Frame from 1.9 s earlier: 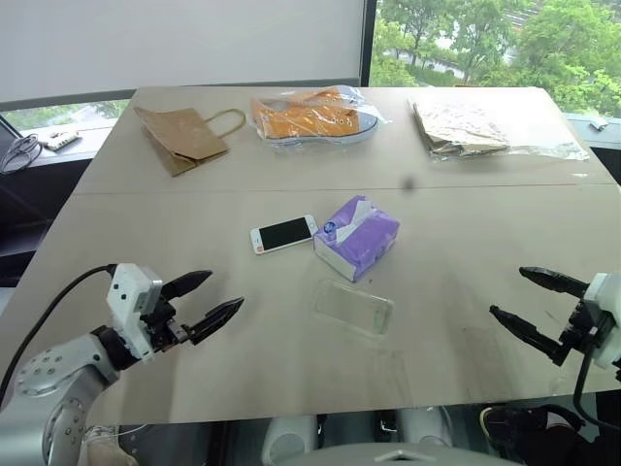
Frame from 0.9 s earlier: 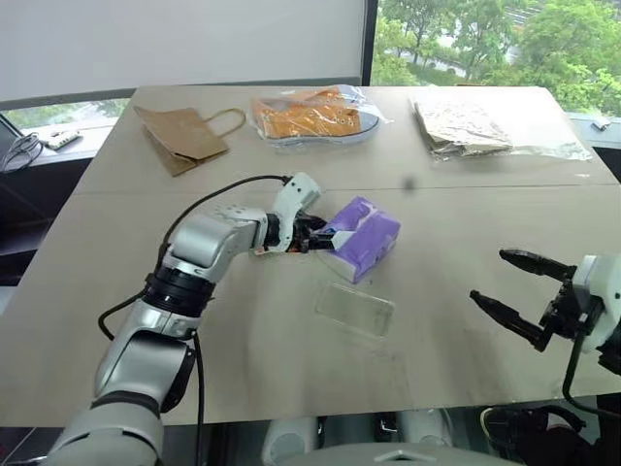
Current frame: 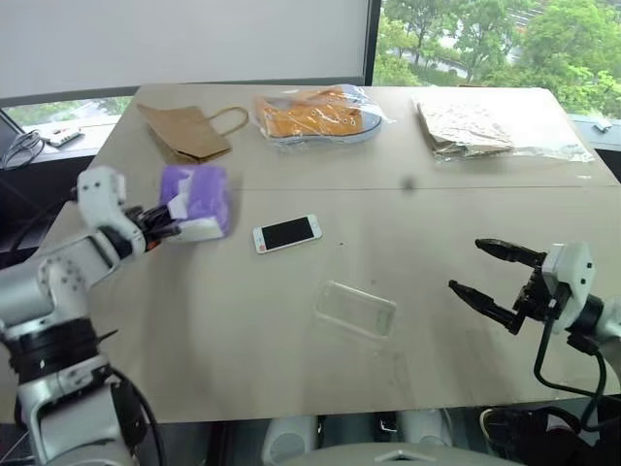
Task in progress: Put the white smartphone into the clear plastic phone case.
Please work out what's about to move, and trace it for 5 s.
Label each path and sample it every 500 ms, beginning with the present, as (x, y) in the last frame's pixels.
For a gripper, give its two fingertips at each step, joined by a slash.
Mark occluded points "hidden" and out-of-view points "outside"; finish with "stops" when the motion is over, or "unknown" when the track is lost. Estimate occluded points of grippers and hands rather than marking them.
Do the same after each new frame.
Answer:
purple tissue pack: (194, 203) (155, 228) stops
clear plastic phone case: (354, 309) (354, 309) (354, 309) (354, 309) (354, 309) (354, 309) (334, 303) (313, 292) stops
left gripper: (179, 207)/(181, 227) (101, 209)/(118, 199) (161, 132)/(196, 129) (320, 243)/(334, 284) (349, 291)/(342, 342) (346, 319)/(345, 324) (326, 316)/(326, 321) (306, 307)/(306, 311) (279, 269)/(289, 284) (252, 231)/(273, 256) (254, 219)/(272, 249)
right gripper: (475, 242)/(449, 282) (452, 225)/(431, 270) (448, 227)/(427, 271) (453, 258)/(433, 303) (460, 292)/(446, 344) (477, 308)/(472, 370) (463, 290)/(449, 346) (443, 273)/(428, 326) (417, 256)/(403, 306) (390, 239)/(379, 285) (392, 230)/(380, 277)

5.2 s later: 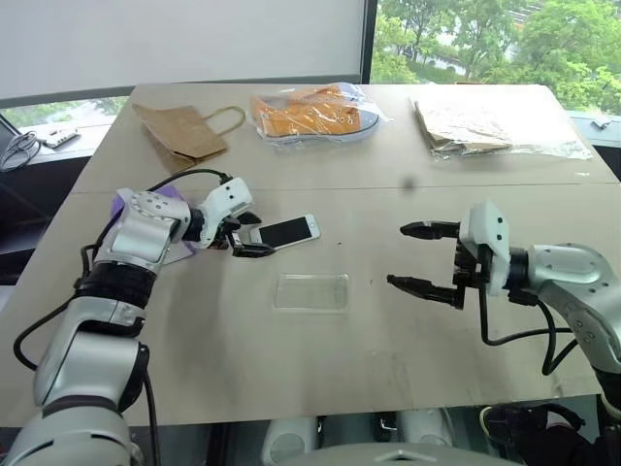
white smartphone: (285, 234) (285, 234) (293, 239) (306, 246) (335, 244) (343, 253) (341, 267) (335, 278) (342, 274) stops
left gripper: (262, 221)/(276, 250) (268, 223)/(278, 253) (272, 230)/(277, 259) (285, 237)/(289, 267) (314, 230)/(315, 266) (323, 236)/(321, 274) (320, 250)/(318, 289) (313, 264)/(312, 302) (320, 258)/(319, 299) (309, 256)/(311, 304) (269, 265)/(282, 302)
right gripper: (400, 229)/(387, 278) (403, 232)/(387, 281) (402, 230)/(385, 279) (386, 226)/(373, 276) (356, 211)/(351, 262) (357, 224)/(357, 273) (355, 238)/(358, 288) (356, 252)/(359, 302) (354, 253)/(356, 300) (353, 252)/(352, 293) (354, 253)/(355, 294)

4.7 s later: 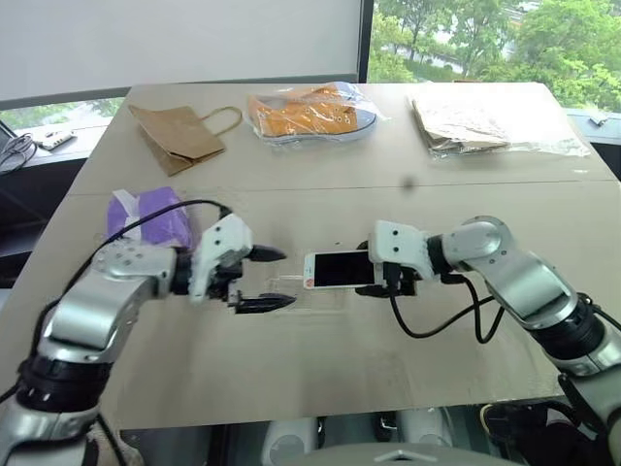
white smartphone: (344, 269) (343, 277) (342, 285) (339, 288) (340, 289) (342, 289) (338, 290) (333, 291) (327, 292) stops
left gripper: (287, 256)/(296, 298) (257, 271)/(273, 305) (262, 291)/(263, 295) (265, 290)/(266, 294) (272, 290)/(272, 294) (276, 291)/(276, 296) (272, 292)/(272, 297) (267, 293)/(267, 297) (261, 294)/(262, 298) (256, 294)/(257, 298) (256, 296)/(257, 300)
right gripper: (356, 249)/(355, 290) (352, 255)/(354, 296) (351, 265)/(354, 304) (351, 263)/(353, 312) (348, 260)/(349, 309) (367, 266)/(367, 288) (368, 269)/(368, 274) (345, 265)/(345, 270) (323, 262)/(323, 267) (304, 274)/(304, 279) (296, 286)/(297, 292)

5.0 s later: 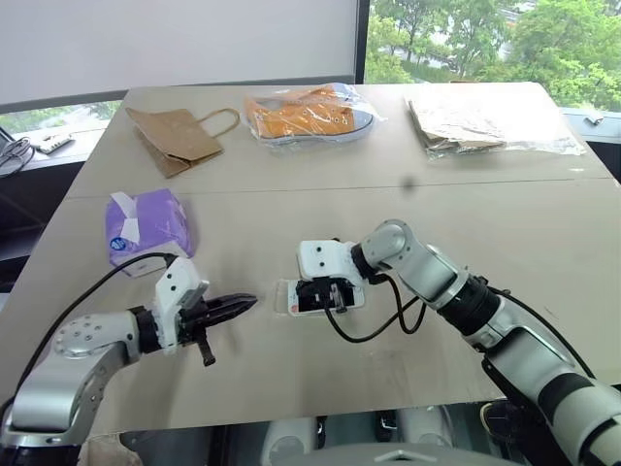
white smartphone: (326, 296) (329, 295) (327, 296) (326, 296) (329, 295) (331, 300) (348, 287) (370, 269) (374, 271) (370, 274) (368, 276)
clear plastic phone case: (312, 298) (315, 299) (313, 300) (311, 301) (317, 300) (328, 302) (348, 289) (370, 271) (374, 273) (370, 276) (368, 278)
left gripper: (256, 296)/(257, 300) (257, 297)/(258, 301) (260, 295)/(262, 303) (262, 292)/(267, 305) (274, 297)/(275, 302) (289, 299)/(289, 303) (311, 291)/(312, 295) (336, 280)/(337, 283) (343, 280)/(344, 284) (340, 272)/(341, 276) (347, 268)/(348, 271)
right gripper: (296, 286)/(297, 292) (306, 293)/(307, 298) (337, 283)/(338, 288) (369, 274)/(369, 279) (370, 288)/(370, 293) (369, 300)/(369, 305) (384, 281)/(385, 286) (403, 255)/(404, 260) (407, 255)/(408, 260) (409, 263)/(409, 267) (407, 266)/(407, 271)

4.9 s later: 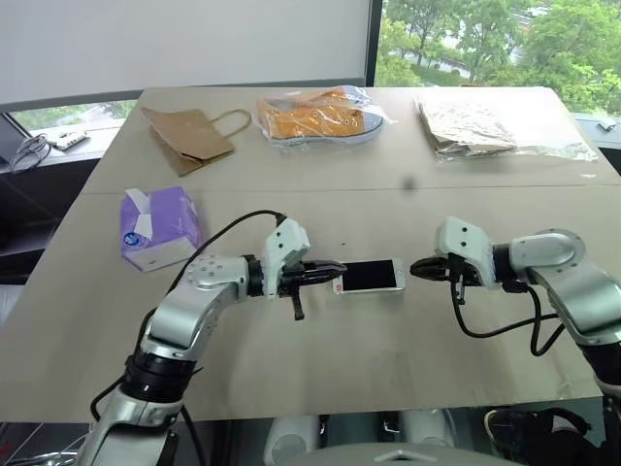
left gripper: (346, 266)/(347, 270) (350, 274)/(351, 278) (350, 278)/(351, 282) (348, 280)/(348, 283) (335, 275)/(335, 279) (313, 270)/(314, 274) (326, 281)/(326, 285) (328, 280)/(328, 284) (328, 279)/(328, 283) (339, 276)/(339, 280) (349, 272)/(350, 277)
right gripper: (409, 267)/(409, 272) (397, 263)/(397, 267) (388, 263)/(388, 268) (382, 266)/(382, 271) (386, 263)/(386, 268) (403, 260)/(403, 265) (407, 267)/(407, 272) (402, 271)/(402, 276) (398, 271)/(398, 276) (393, 267)/(393, 272) (389, 264)/(389, 269)

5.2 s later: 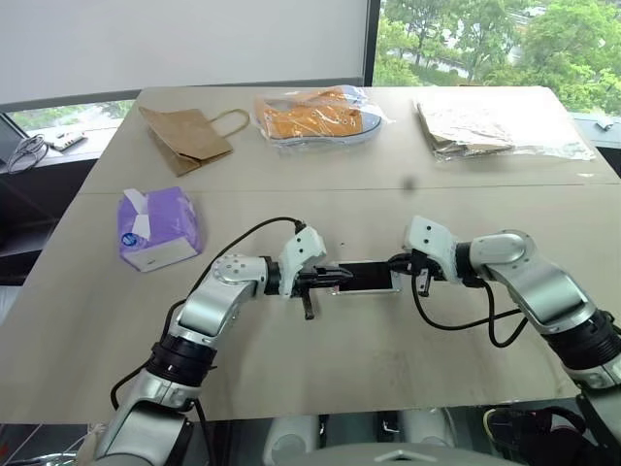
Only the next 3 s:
left gripper: (352, 273)/(353, 278) (352, 275)/(352, 279) (351, 277)/(352, 281) (352, 279)/(353, 283) (351, 278)/(352, 282) (349, 274)/(350, 277) (342, 255)/(343, 260)
right gripper: (387, 261)/(387, 266) (385, 262)/(385, 267) (381, 263)/(382, 268) (383, 268)/(383, 272) (386, 276)/(386, 281) (378, 276)/(378, 281) (374, 262)/(374, 268)

